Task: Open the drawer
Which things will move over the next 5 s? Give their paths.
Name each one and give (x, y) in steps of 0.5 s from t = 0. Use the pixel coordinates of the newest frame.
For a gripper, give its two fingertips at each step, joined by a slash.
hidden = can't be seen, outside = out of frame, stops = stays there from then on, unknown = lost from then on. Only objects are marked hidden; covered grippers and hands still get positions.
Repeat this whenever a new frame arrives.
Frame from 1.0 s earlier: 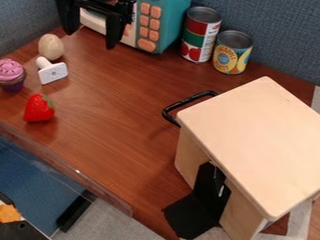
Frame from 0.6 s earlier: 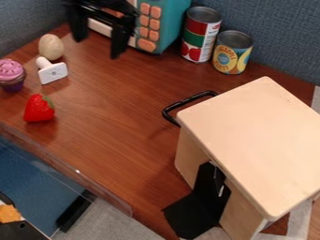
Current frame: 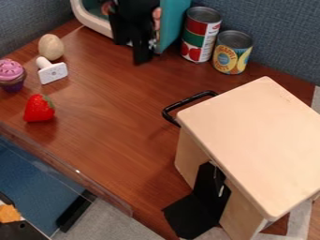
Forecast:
wooden drawer with red front: (233, 143) (233, 143) (233, 143) (233, 143) (233, 143) (231, 141) (223, 133) (214, 124) (209, 119) (202, 110) (199, 106)
black robot gripper: (122, 44)/(141, 64) (144, 69)/(163, 88) (163, 80)/(183, 99) (175, 88)/(196, 108) (180, 96)/(197, 112) (182, 103)/(191, 109) (174, 95)/(182, 102) (166, 86)/(173, 93) (162, 76)/(169, 81) (157, 63)/(163, 68) (145, 46)/(156, 56)

